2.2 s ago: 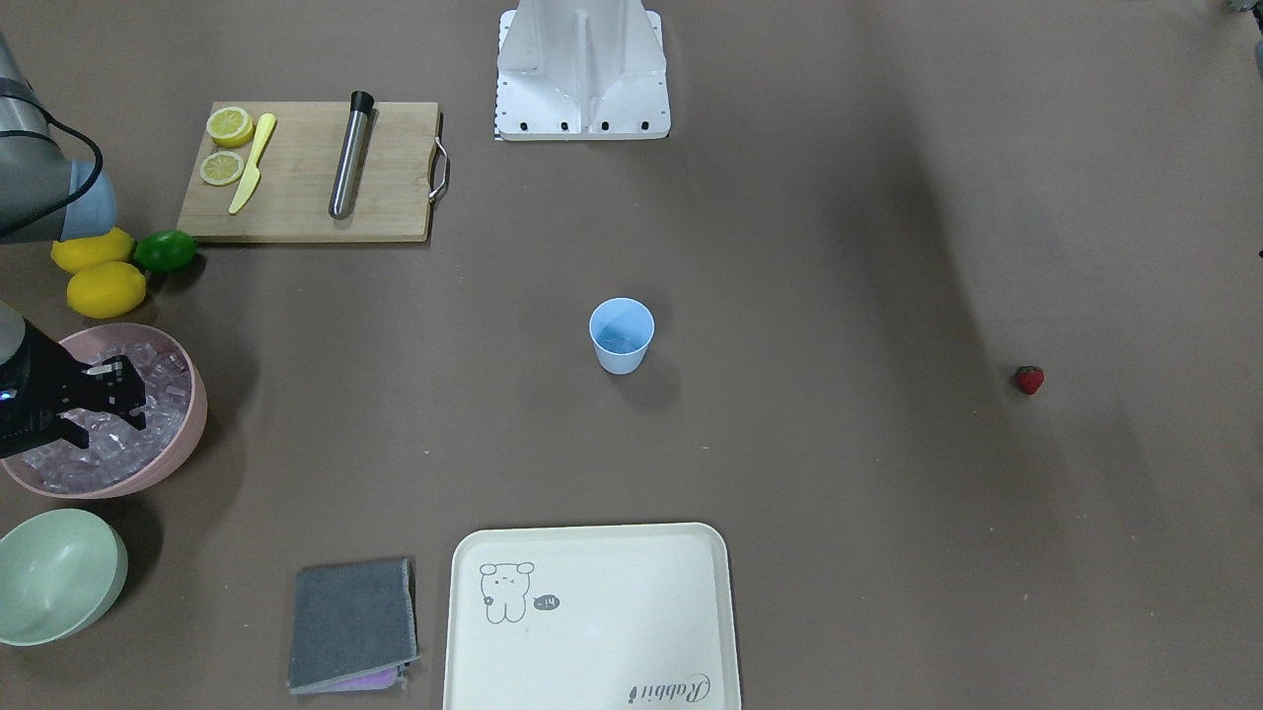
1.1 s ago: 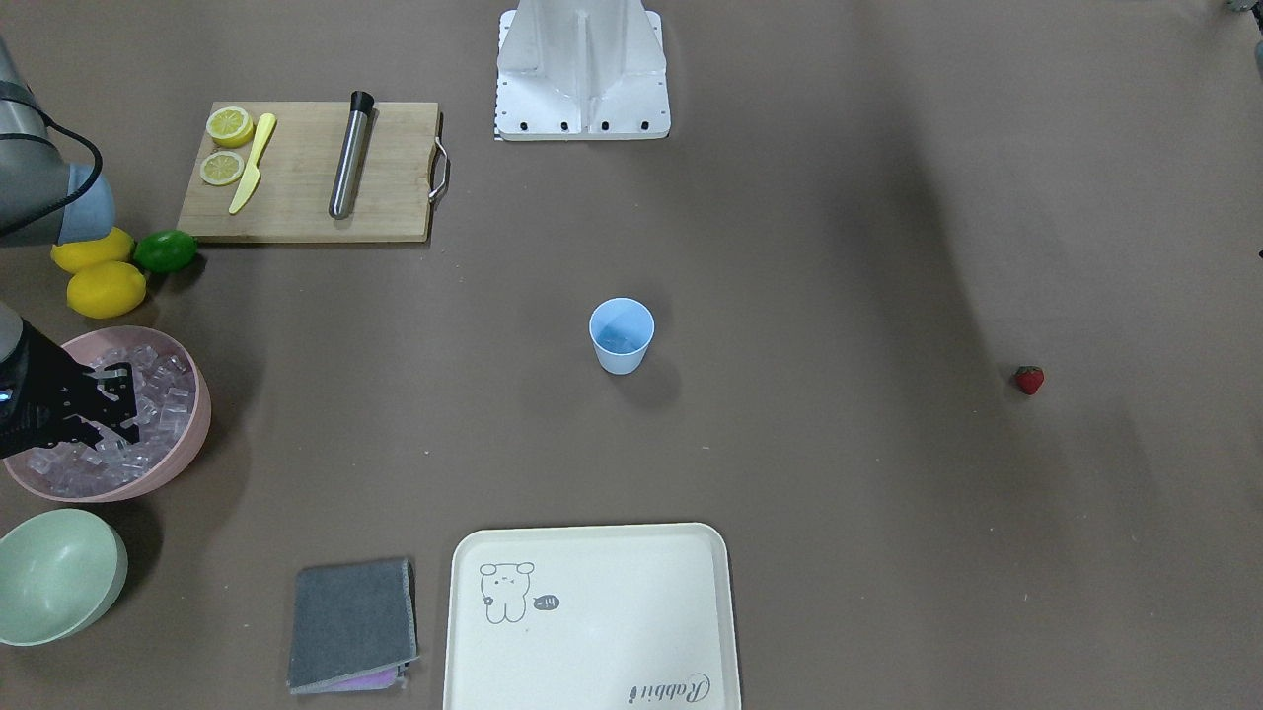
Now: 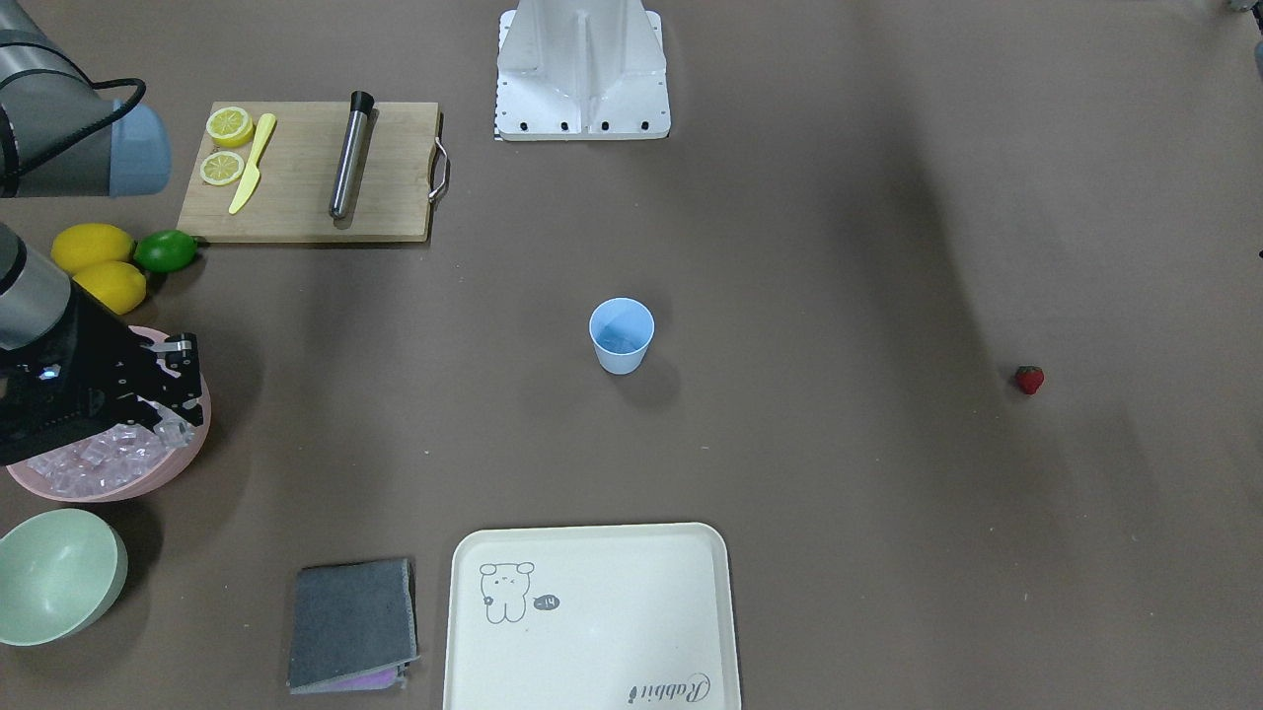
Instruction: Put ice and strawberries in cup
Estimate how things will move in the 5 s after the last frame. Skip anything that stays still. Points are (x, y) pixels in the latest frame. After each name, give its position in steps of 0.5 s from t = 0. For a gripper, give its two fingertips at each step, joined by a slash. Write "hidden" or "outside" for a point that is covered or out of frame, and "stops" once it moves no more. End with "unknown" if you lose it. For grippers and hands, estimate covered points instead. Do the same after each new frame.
clear ice cube: (172, 420) (321, 378) (470, 335) (584, 304) (598, 306) (611, 310) (622, 317) (628, 324) (628, 330) stops
left gripper: (154, 424)/(197, 418) (304, 380)/(343, 374) (453, 336)/(488, 330) (568, 304)/(599, 299) (584, 306)/(613, 302) (598, 311)/(625, 307) (609, 321)/(635, 316) (601, 335)/(633, 328) (565, 353)/(613, 342) (464, 390)/(528, 374) (181, 481)/(259, 456)

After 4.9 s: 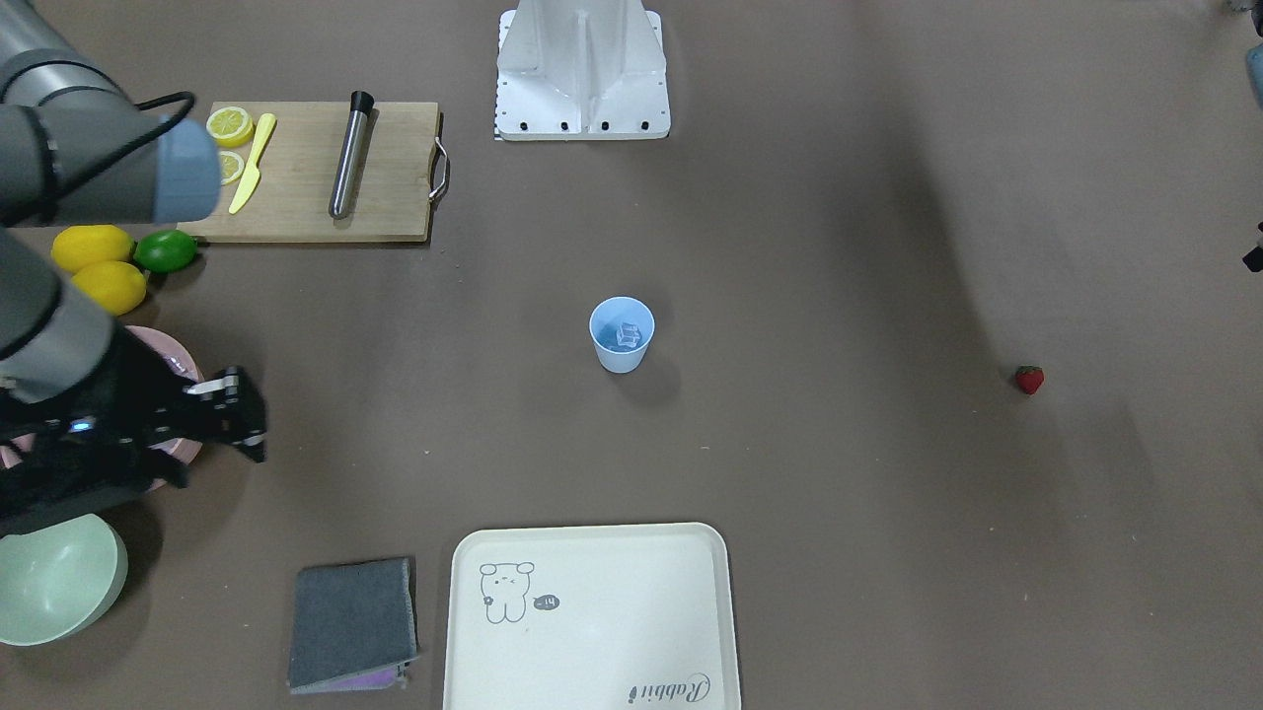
red strawberry: (1028, 379) (1028, 379) (1028, 379) (1028, 379) (1028, 379) (1028, 379) (1028, 380) (1023, 380) (987, 378) (930, 371) (801, 343)
right gripper: (1249, 264)/(1261, 270) (1218, 272)/(1259, 278) (1183, 284)/(1248, 290) (1095, 328)/(1161, 334) (1020, 366)/(1085, 372) (1020, 372)/(1071, 377) (1019, 379)/(1058, 382) (1013, 384)/(1041, 386) (974, 383)/(1004, 385) (915, 376)/(946, 378) (787, 347)/(817, 350)

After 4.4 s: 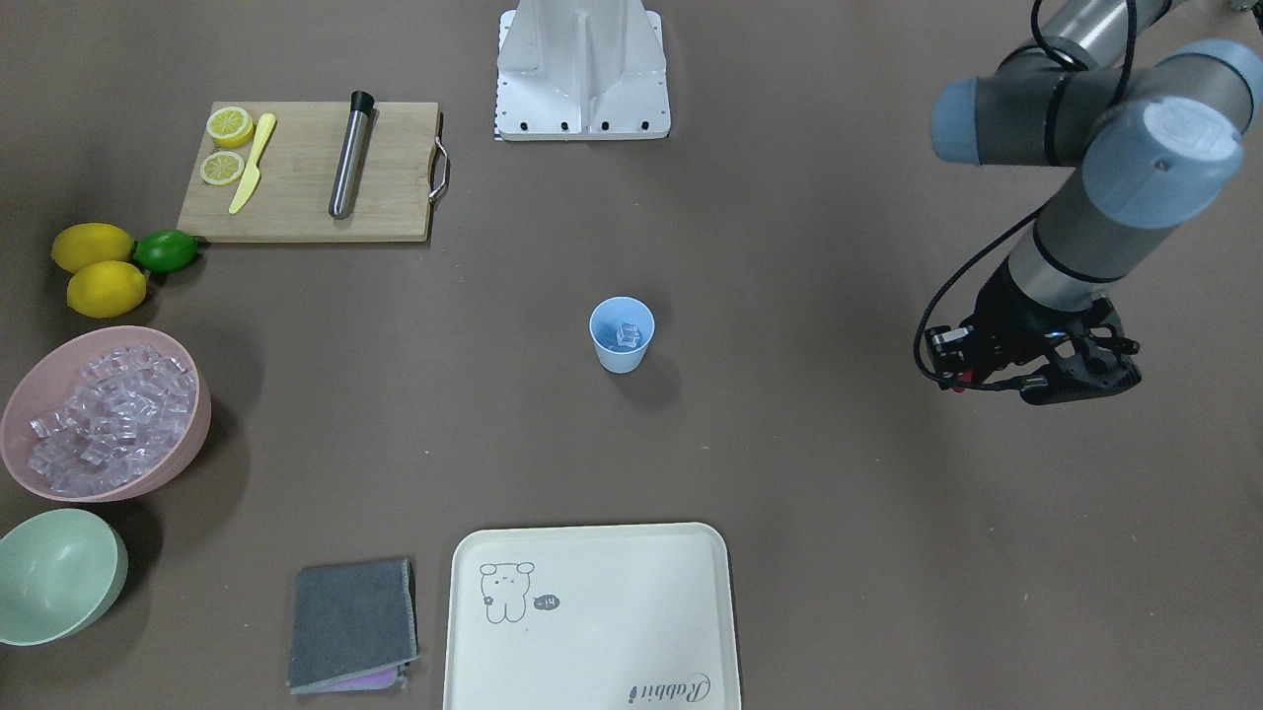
red strawberry: (959, 377) (830, 350) (701, 322) (635, 314) (624, 323) (612, 331) stops
right gripper: (943, 383)/(975, 385) (815, 354)/(846, 357) (687, 325)/(717, 329) (623, 312)/(656, 316) (613, 313)/(655, 318) (604, 313)/(654, 319) (782, 319)/(844, 323) (1010, 325)/(1086, 328) (1164, 329)/(1249, 331) outside outside

